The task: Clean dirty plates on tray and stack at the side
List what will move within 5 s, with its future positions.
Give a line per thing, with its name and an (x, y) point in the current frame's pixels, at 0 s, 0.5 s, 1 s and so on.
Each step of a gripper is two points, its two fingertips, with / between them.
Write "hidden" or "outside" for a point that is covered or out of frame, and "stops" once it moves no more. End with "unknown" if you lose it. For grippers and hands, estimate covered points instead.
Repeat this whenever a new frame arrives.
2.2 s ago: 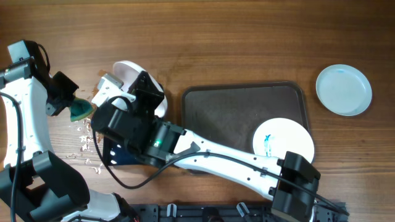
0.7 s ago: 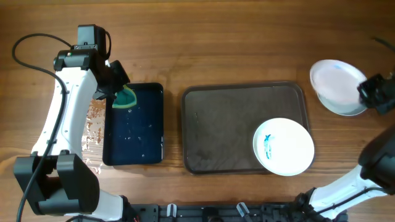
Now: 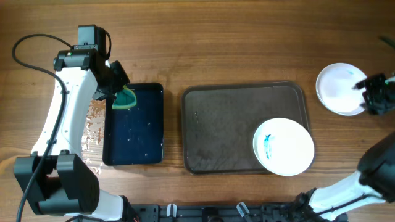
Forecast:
white plate: (283, 147) (283, 147) (283, 147) (282, 144) (277, 135) (275, 131) (275, 131) (274, 128) (266, 118) (233, 118) (218, 112)
green and yellow sponge: (124, 97) (124, 96) (124, 94) (123, 96) (123, 99) (123, 99) (123, 99) (124, 99) (126, 98) (142, 95) (187, 90)
robot's left gripper: (119, 87)/(119, 87) (119, 86)/(119, 86) (119, 83)/(119, 83) (119, 84)/(119, 84) (119, 90)/(119, 90) (119, 89)/(119, 89) (119, 88)/(119, 88) (119, 88)/(119, 88) (121, 88)/(121, 88) (133, 89)/(133, 89) (185, 82)/(185, 82)
robot's right gripper: (354, 88)/(362, 103) (306, 91)/(310, 93) (284, 120)/(309, 141) (285, 145)/(303, 166) (280, 146)/(294, 167) (278, 144)/(291, 165) (286, 134)/(300, 156) (289, 140)/(294, 146) (293, 132)/(293, 133) (253, 124)/(253, 124) (240, 117)/(240, 117)

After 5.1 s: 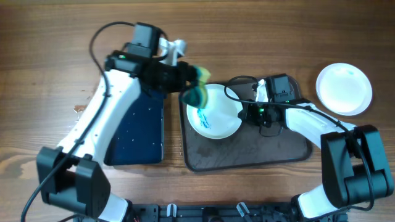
white plate: (215, 111) (219, 113) (223, 115) (226, 116) (224, 120) (223, 124) (220, 126) (214, 123) (207, 119) (217, 123) (222, 127)
green and yellow sponge: (196, 89) (203, 98) (210, 106) (216, 114) (218, 120) (221, 125) (221, 129) (214, 125) (206, 122) (215, 125) (222, 129)
dark gray tray: (244, 123) (244, 123) (244, 123) (244, 123) (244, 123) (244, 123) (243, 123) (239, 121) (234, 119) stops
robot's left gripper: (198, 83)/(198, 83) (216, 101)/(216, 101) (217, 101)/(217, 101) (227, 107)/(227, 107) (220, 120)/(220, 120) (231, 124)/(231, 124) (221, 126)/(221, 126) (196, 118)/(197, 118) (203, 117)/(203, 117) (224, 124)/(224, 124) (225, 126)/(225, 126)
robot's right gripper: (240, 117)/(240, 117) (255, 115)/(256, 116) (254, 120)/(255, 120) (253, 120)/(254, 120) (250, 124)/(250, 124) (250, 123)/(251, 124) (247, 124)/(247, 124) (247, 120)/(255, 123) (239, 116)/(253, 120) (245, 118)/(249, 119) (248, 124)/(248, 124)

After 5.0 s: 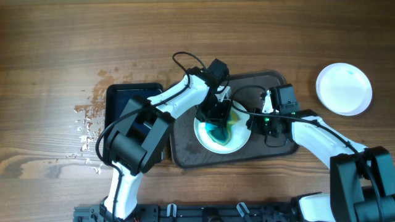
white plate: (222, 127) (216, 131) (216, 128) (218, 124) (220, 120) stops
green and yellow sponge: (222, 129) (214, 134) (209, 134) (220, 132) (231, 131) (225, 125) (208, 118) (230, 127) (212, 110) (205, 113) (182, 100)
robot's left gripper: (225, 126)/(225, 126) (214, 131)/(215, 131) (210, 129)/(211, 129) (207, 109)/(207, 109) (234, 116)/(234, 116) (221, 120)/(221, 120) (200, 109)/(200, 109) (243, 127)/(243, 127) (207, 101)/(207, 101) (219, 112)/(219, 112) (182, 91)/(183, 91)

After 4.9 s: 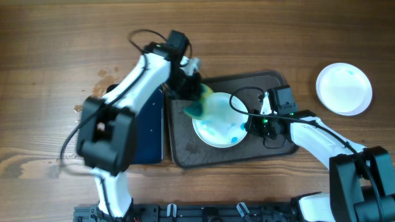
white plate: (221, 120) (213, 115) (184, 103) (153, 102) (136, 92) (123, 84) (127, 84) (137, 89) (153, 85) (157, 63) (153, 68)
green and yellow sponge: (198, 103) (134, 92) (93, 95) (71, 100) (68, 99) (66, 100) (64, 106) stops
robot's left gripper: (200, 98)/(200, 98) (129, 79)/(129, 79) (74, 85)/(75, 85) (64, 91)/(64, 91) (59, 90)/(59, 90) (57, 89)/(57, 89) (57, 98)/(57, 98) stops
robot's right gripper: (246, 126)/(247, 126) (249, 114)/(249, 114) (205, 95)/(205, 95) (172, 79)/(173, 79) (147, 70)/(147, 70) (130, 69)/(130, 69) (130, 69)/(130, 69) (130, 72)/(130, 72) (164, 83)/(164, 83) (170, 38)/(170, 38) (144, 60)/(145, 60)

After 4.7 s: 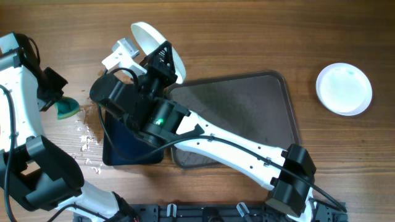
white plate: (159, 54) (150, 77) (141, 100) (229, 67) (313, 52) (341, 81) (343, 88) stops
green and yellow sponge: (66, 107) (66, 107) (67, 107) (98, 97) (123, 89) (123, 89) (127, 97) (144, 128) stops
robot's left gripper: (58, 99)/(58, 99) (58, 99)/(58, 99) (58, 98)/(58, 98) (78, 90)/(78, 90) (119, 79)/(119, 79) (119, 79)/(119, 79) (119, 83)/(119, 83) (144, 125)/(144, 125) (130, 130)/(157, 119) (118, 114)/(152, 106) (116, 134)/(153, 134)
robot's right gripper: (167, 43)/(168, 43) (138, 66)/(138, 66) (153, 84)/(153, 83) (228, 53)/(229, 53) (349, 61)/(350, 61) (371, 101)/(375, 109) (340, 81)/(352, 99) (274, 76)/(295, 88) (272, 69)/(296, 77) (294, 58)/(326, 59) (355, 138)/outside

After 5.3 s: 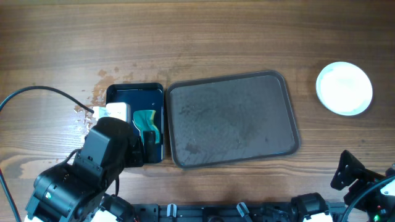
robot's left gripper: (115, 134)/(153, 134) (115, 134)/(153, 134) (115, 134)/(153, 134) (116, 119)/(153, 117) (69, 68)/(110, 61) (73, 100)/(112, 100) (81, 109)/(118, 110) (97, 109)/(131, 111) (109, 118)/(138, 117) stops
robot's right gripper: (345, 152)/(389, 169) (337, 153)/(378, 170) stops

